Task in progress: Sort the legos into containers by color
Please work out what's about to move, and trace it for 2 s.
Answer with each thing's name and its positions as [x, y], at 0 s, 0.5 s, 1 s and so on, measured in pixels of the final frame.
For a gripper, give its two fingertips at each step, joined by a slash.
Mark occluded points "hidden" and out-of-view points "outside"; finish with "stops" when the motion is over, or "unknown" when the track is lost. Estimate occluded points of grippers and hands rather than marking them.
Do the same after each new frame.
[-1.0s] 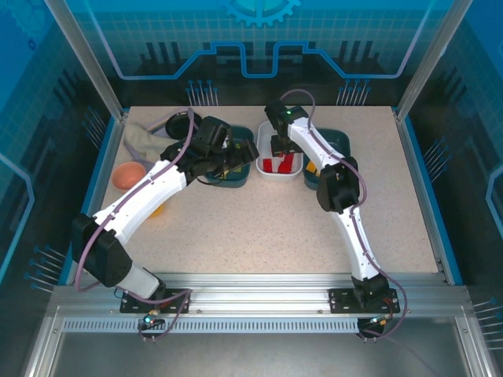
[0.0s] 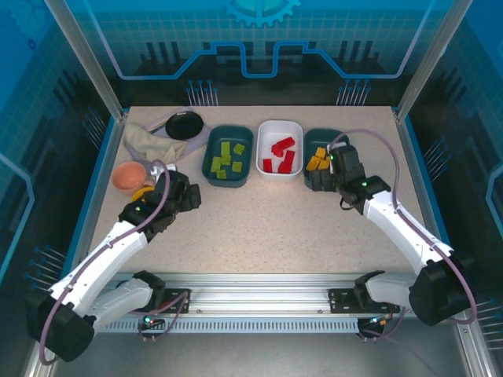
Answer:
robot's left gripper: [160, 194]/[191, 190] [153, 196]/[180, 191] [161, 177]/[187, 174] stops

